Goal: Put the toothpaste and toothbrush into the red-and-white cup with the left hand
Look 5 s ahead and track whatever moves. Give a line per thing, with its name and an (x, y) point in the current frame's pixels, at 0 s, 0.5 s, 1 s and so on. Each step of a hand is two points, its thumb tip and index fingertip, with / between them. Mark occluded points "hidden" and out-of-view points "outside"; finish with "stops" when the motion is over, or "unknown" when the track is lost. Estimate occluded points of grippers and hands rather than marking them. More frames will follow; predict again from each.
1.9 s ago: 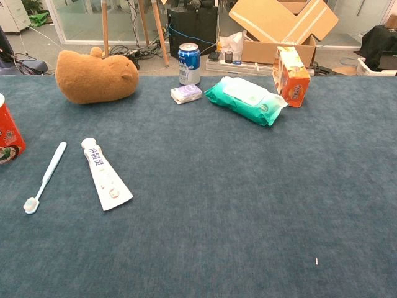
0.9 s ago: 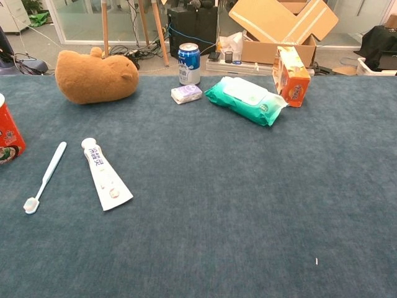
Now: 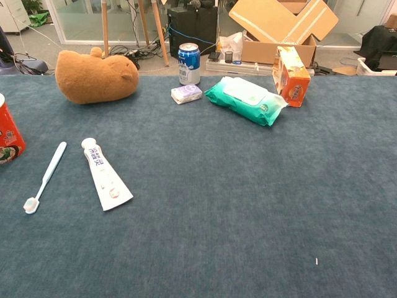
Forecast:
five-fingered robot hand: outside (0, 181)/(36, 116) (21, 184)/(75, 129) (54, 178)/(105, 137) (61, 177)/(108, 145) (61, 175)/(105, 149) (63, 172)/(105, 147) (67, 173)/(109, 149) (67, 172)/(105, 150) (67, 171)/(97, 152) (67, 171)/(82, 155)

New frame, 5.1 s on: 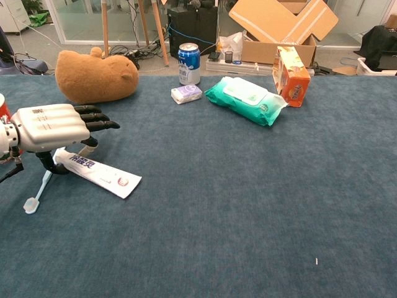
white toothpaste tube: (98, 173) (89, 168) (86, 168) (86, 168) (85, 169) (85, 170) (85, 170) (85, 170) (86, 170) (86, 164) (84, 151)
light blue toothbrush: (46, 178) (37, 179) (32, 180) stops
five-fingered robot hand: (67, 171)/(79, 156) (57, 176)/(66, 158) (48, 183)/(73, 158) (63, 183)/(86, 157) (76, 181)/(92, 159) (84, 180)/(94, 160) (88, 181)/(98, 160) (88, 181)/(96, 160) (89, 179)/(95, 160) (89, 174)/(93, 155) (87, 161)/(89, 141)

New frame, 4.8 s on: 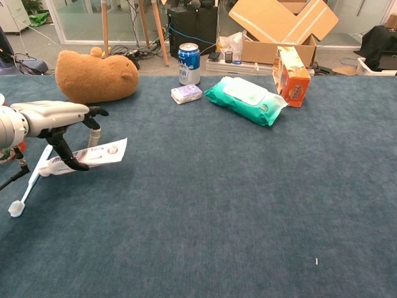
white toothpaste tube: (86, 158) (82, 142) (85, 117) (85, 86) (84, 58) (74, 39) (53, 28) (23, 28) hidden hidden hidden
five-fingered robot hand: (87, 168)/(91, 149) (86, 151)/(87, 129) (89, 126)/(87, 104) (88, 95)/(83, 72) (86, 66)/(80, 43) (76, 42)/(70, 21) (56, 27)/(48, 6) (24, 26)/(16, 5) outside outside outside

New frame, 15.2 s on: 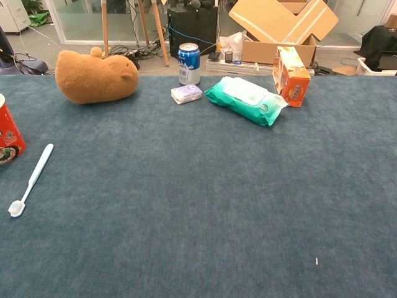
five-fingered robot hand: outside outside outside (0, 158)/(17, 132) (0, 169)/(34, 144) (7, 179)/(43, 155) (6, 177)/(39, 154) (14, 183)/(46, 161) (18, 187)/(50, 165) (16, 186)/(47, 164) (14, 189)/(45, 167)

